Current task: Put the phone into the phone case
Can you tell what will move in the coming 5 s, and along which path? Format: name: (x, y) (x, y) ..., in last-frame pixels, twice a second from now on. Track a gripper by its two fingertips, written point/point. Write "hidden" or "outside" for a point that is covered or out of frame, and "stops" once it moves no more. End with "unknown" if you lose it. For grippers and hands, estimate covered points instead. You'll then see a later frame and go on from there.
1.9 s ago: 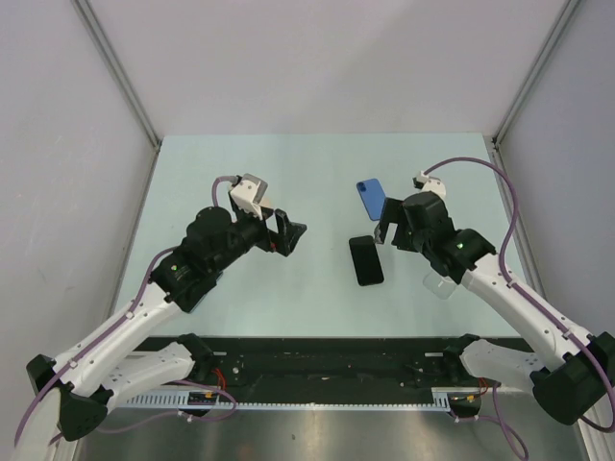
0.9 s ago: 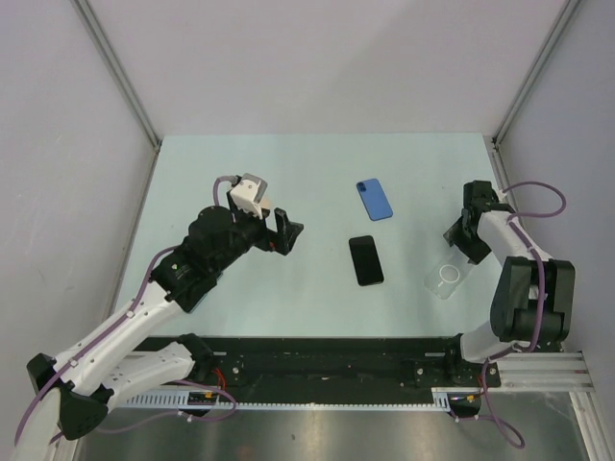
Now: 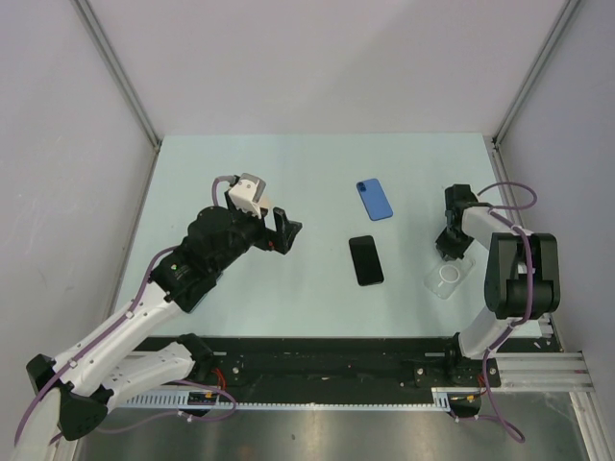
clear phone case: (449, 275) (434, 265) (378, 268) (337, 272) (333, 275) stops
robot's left gripper: (269, 211)/(300, 223) (257, 207)/(289, 216) (214, 201)/(249, 204) (215, 200)/(249, 202) (218, 200)/(252, 202) (273, 208)/(294, 213) (354, 218)/(354, 218) (354, 247)/(354, 247) (350, 250)/(350, 250) (350, 251)/(350, 251) (356, 254)/(356, 254)
robot's right gripper: (445, 258)/(447, 259) (426, 246)/(426, 246) (359, 250)/(359, 250) (322, 260)/(322, 260) (326, 250)/(351, 248) (370, 247)/(393, 249) (373, 251)/(388, 257) (380, 251)/(394, 258) (378, 251)/(394, 259) (372, 252)/(388, 259) (368, 250)/(381, 258)

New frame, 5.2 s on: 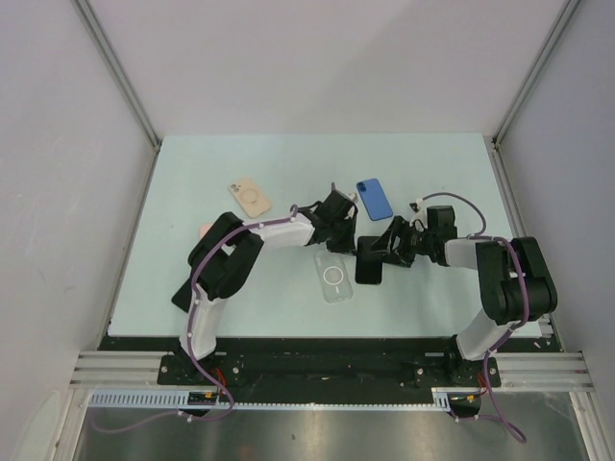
clear phone case: (333, 276) (333, 276) (333, 276) (333, 276) (333, 276) (333, 276) (333, 276) (334, 276) (335, 276) (337, 276) (348, 273)
black phone: (369, 260) (374, 258) (371, 257) (359, 262) (345, 269) (337, 272) (334, 273) (334, 273) (335, 274) (337, 275) (348, 272)
robot's left gripper: (356, 254)/(356, 254) (361, 257)/(361, 257) (352, 243)/(361, 244) (309, 257)/(309, 257) (312, 267)/(312, 267) (317, 269)/(317, 269) (307, 267)/(307, 267) (313, 272)/(313, 272) (318, 274)/(318, 274) (323, 278)/(323, 278) (320, 279)/(323, 279)
robot's right gripper: (368, 249)/(379, 258) (377, 251)/(379, 253) (381, 252)/(382, 253) (348, 265)/(349, 266) (341, 265)/(342, 266) (338, 267)/(339, 267) (337, 267)/(337, 267) (336, 267)/(336, 267) (336, 268)/(336, 269) (337, 268)/(341, 271) (343, 258)/(357, 267)

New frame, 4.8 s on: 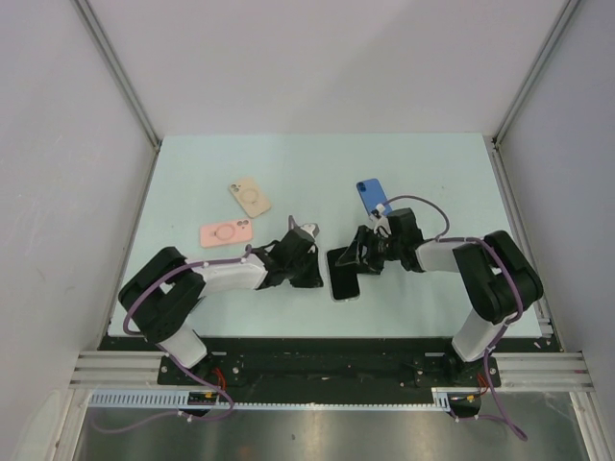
clear phone case: (343, 275) (359, 270) (367, 272) (370, 272) (370, 272) (367, 275) stops
black phone: (343, 274) (359, 269) (367, 271) (370, 271) (370, 271) (367, 274) stops
robot's left gripper: (321, 283)/(322, 283) (325, 271)/(331, 271) (340, 264)/(347, 264) (351, 265)/(359, 266) (355, 266)/(362, 267) (352, 284)/(356, 283) (347, 280)/(354, 279) (349, 274)/(354, 273) (349, 278)/(351, 277) stops
robot's right gripper: (339, 263)/(350, 269) (355, 255)/(370, 264) (364, 260)/(381, 269) (377, 263)/(393, 271) (374, 264)/(393, 274) (363, 262)/(379, 271) (366, 264)/(382, 273) (360, 266)/(376, 274) (360, 265)/(368, 276) (366, 266)/(370, 272) (371, 271)/(371, 272)

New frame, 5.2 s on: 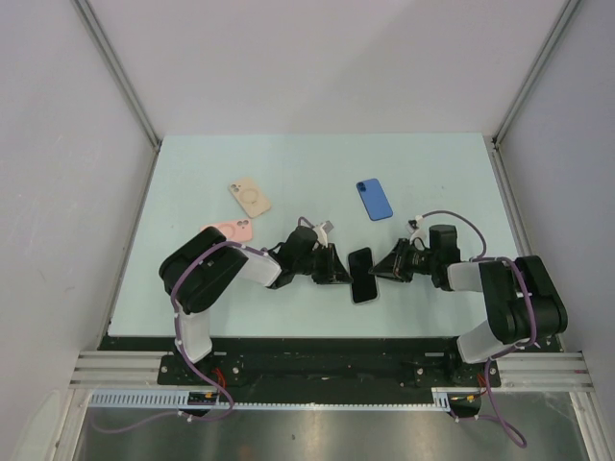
clear phone case: (362, 277) (364, 270) (362, 247) (354, 251) (347, 255) (344, 255) (342, 254) (340, 252) (341, 260) (338, 277) (339, 281)
black phone: (362, 276) (364, 269) (362, 247) (354, 251) (347, 255) (344, 255) (342, 254) (340, 252) (341, 260) (338, 277) (339, 281)
robot's left gripper: (350, 281)/(352, 280) (334, 276)/(347, 275) (326, 262)/(340, 265) (338, 265)/(344, 268) (343, 267)/(345, 269) (345, 268)/(345, 268) (341, 264)/(341, 265) (340, 262)/(340, 262) (339, 271)/(340, 272) (335, 289)/(335, 289) (334, 292)/(335, 293)
robot's right gripper: (369, 271)/(371, 272) (372, 266)/(372, 266) (372, 245)/(372, 245) (362, 251)/(362, 251) (359, 252)/(359, 252) (356, 252)/(356, 253) (356, 270)/(357, 270) (354, 273)/(354, 273) (353, 271)/(359, 271) (354, 261)/(357, 258) (355, 259)/(355, 259)

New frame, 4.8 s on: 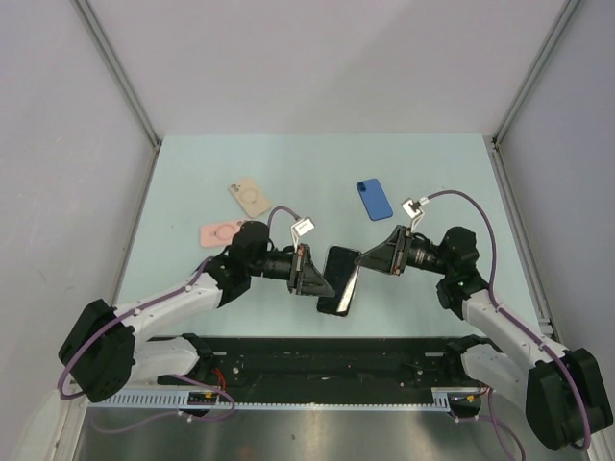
clear phone case: (339, 281) (338, 281) (337, 283) (339, 277) (342, 275) (360, 268) (377, 260) (381, 259) stops
black phone: (339, 281) (338, 281) (337, 283) (339, 277) (342, 275) (359, 268) (376, 259) (381, 258) (386, 258) stops
robot's left gripper: (335, 293)/(335, 293) (333, 293)/(334, 293) (333, 293)/(333, 294) (334, 288)/(334, 288) (323, 284)/(331, 286) (286, 270)/(310, 271) (255, 267)/(283, 263) (237, 273)/(265, 262) (222, 279)/(247, 260) (205, 289)/(227, 265) (206, 285)/(225, 262)
robot's right gripper: (354, 260)/(355, 259) (354, 261)/(355, 261) (350, 267)/(353, 263) (347, 267)/(348, 267) (347, 267)/(347, 267) (374, 257)/(374, 257) (390, 251)/(390, 251) (392, 249)/(393, 250) (394, 246)/(401, 249) (391, 235)/(398, 237) (359, 239)/(365, 240)

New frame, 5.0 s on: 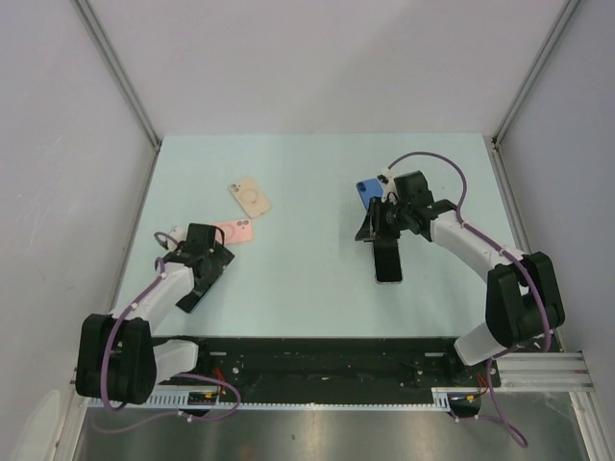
black phone with teal edge: (197, 286) (197, 286) (199, 287) (201, 288) (208, 294) (217, 303) (225, 311) (237, 308) (250, 305) (266, 300) (281, 291)
robot's left gripper: (206, 284)/(225, 261) (200, 273)/(219, 249) (168, 270)/(168, 270) (184, 281)/(184, 281) (238, 288)/(238, 288) (213, 292)/(213, 292) (183, 313)/(183, 313) (188, 321)/(188, 321) (198, 319)/(198, 319) (239, 316)/(239, 316) (274, 286)/(274, 286)
robot's right gripper: (358, 238)/(365, 239) (353, 241)/(360, 241) (350, 244)/(356, 244) (349, 244)/(356, 245) (349, 243)/(356, 243) (314, 274)/(321, 273) (312, 273)/(319, 272) (307, 278)/(314, 277) (304, 280)/(312, 278) (299, 286)/(308, 285) (318, 278)/(328, 278)

